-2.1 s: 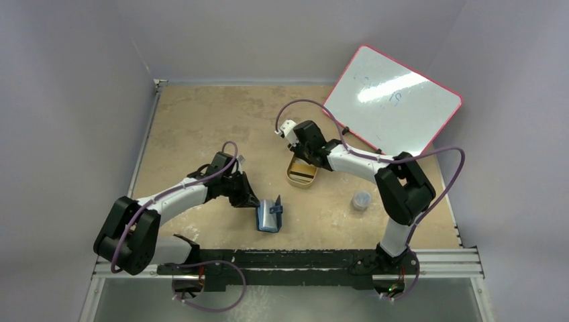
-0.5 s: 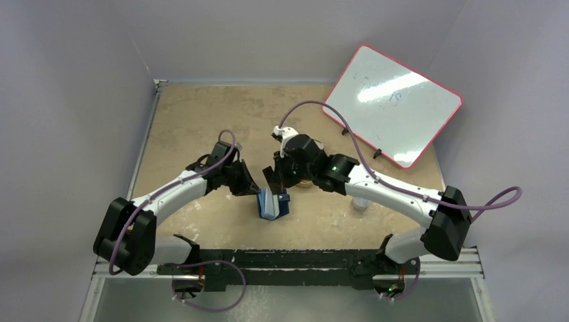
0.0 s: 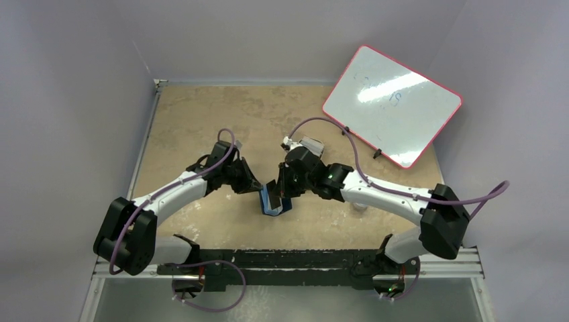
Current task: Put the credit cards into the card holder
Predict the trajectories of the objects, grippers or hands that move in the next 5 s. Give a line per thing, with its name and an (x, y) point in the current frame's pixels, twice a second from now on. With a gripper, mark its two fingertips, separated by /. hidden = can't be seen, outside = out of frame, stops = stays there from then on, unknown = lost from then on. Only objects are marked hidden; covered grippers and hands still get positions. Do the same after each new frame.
blue card holder: (276, 201) (276, 202) (276, 203) (281, 207) (285, 211) (288, 214) (290, 214) stops
black credit card: (274, 193) (274, 197) (283, 203) (289, 204) (295, 205) (300, 206) (300, 209) (298, 209) (295, 212) (293, 213) (291, 214)
robot's left gripper: (262, 187)/(262, 187) (263, 188)/(263, 188) (261, 192)/(261, 192) (261, 199)/(261, 199) (271, 205)/(271, 205) stops
robot's right gripper: (274, 193)/(274, 193) (273, 197)/(273, 197) (285, 207)/(285, 207) (290, 210)/(290, 210) (295, 206)/(295, 206) (301, 205)/(301, 205) (299, 208)/(299, 208) (298, 207)/(298, 207) (295, 213)/(295, 213) (288, 214)/(289, 214) (289, 207)/(297, 208)

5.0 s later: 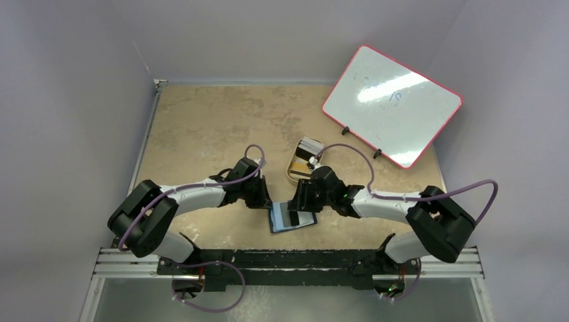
robot's right gripper: (289, 208)/(297, 208) (284, 208)/(293, 209) (283, 212)/(288, 213) (284, 208)/(292, 210) (281, 211)/(290, 212) (279, 209)/(293, 209) (275, 210)/(288, 209) (278, 209)/(288, 208) (276, 210)/(287, 209) (280, 211)/(290, 210) (286, 210)/(297, 209)

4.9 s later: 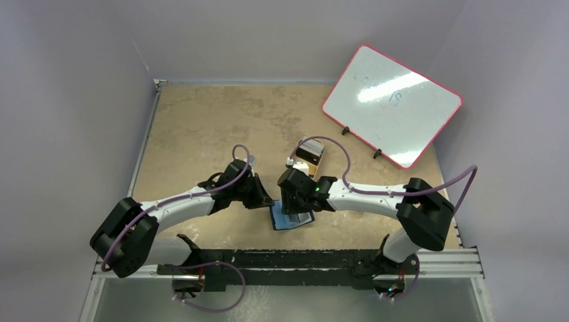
robot's right gripper: (283, 210)/(294, 209) (289, 206)/(302, 204) (297, 207)/(310, 205) (302, 201)/(314, 200) (312, 168)/(325, 165) (307, 146)/(319, 138) (305, 147)/(320, 136) (302, 152)/(316, 140) (304, 152)/(318, 140) (308, 148)/(316, 141) (311, 145)/(313, 143)

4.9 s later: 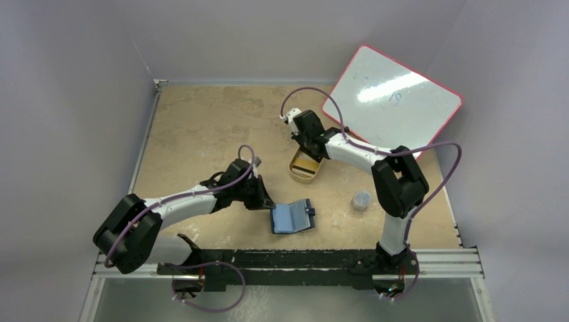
black credit card: hidden hidden (291, 186) (292, 196) (295, 207) (294, 208) (292, 206) (291, 207) stops
robot's right gripper: (310, 145)/(313, 142) (308, 143)/(308, 143) (297, 158)/(297, 158) (291, 193)/(291, 193) (295, 201)/(295, 201) (296, 202)/(296, 202) (293, 199)/(293, 199) (292, 200)/(292, 200) (292, 202)/(292, 202) stops

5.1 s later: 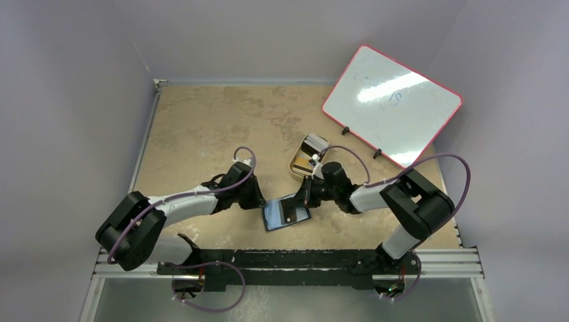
black credit card: (289, 211) (288, 211) (286, 212) (278, 215) stops
robot's right gripper: (288, 205)/(289, 205) (291, 197)/(298, 198) (286, 208)/(292, 208) (278, 212)/(282, 212) (277, 205)/(287, 203) (286, 171)/(300, 166) (306, 153)/(320, 145) (311, 150)/(322, 141) (312, 146)/(320, 141) (313, 145)/(313, 145) (308, 148)/(308, 148)

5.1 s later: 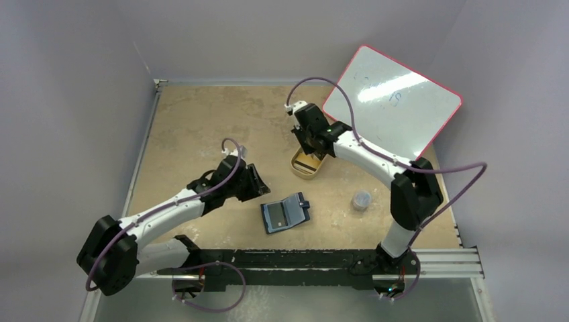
black credit card: hidden (286, 166) (281, 173) (278, 177) (273, 185) (266, 199) (268, 207) (276, 210) (280, 211) stops
robot's left gripper: (263, 192)/(269, 190) (263, 177)/(270, 174) (265, 168)/(270, 165) (271, 165)/(271, 165) (267, 177)/(267, 177) (258, 191)/(258, 191) (263, 198)/(263, 198) (271, 200)/(271, 200) (273, 201)/(273, 201) (273, 204)/(273, 204) (276, 206)/(276, 206)
robot's right gripper: (307, 145)/(307, 145) (291, 161)/(291, 161) (285, 174)/(285, 174) (284, 174)/(284, 174) (290, 181)/(295, 181) (287, 194)/(297, 194) (284, 201)/(292, 200) (295, 208)/(298, 207) stops

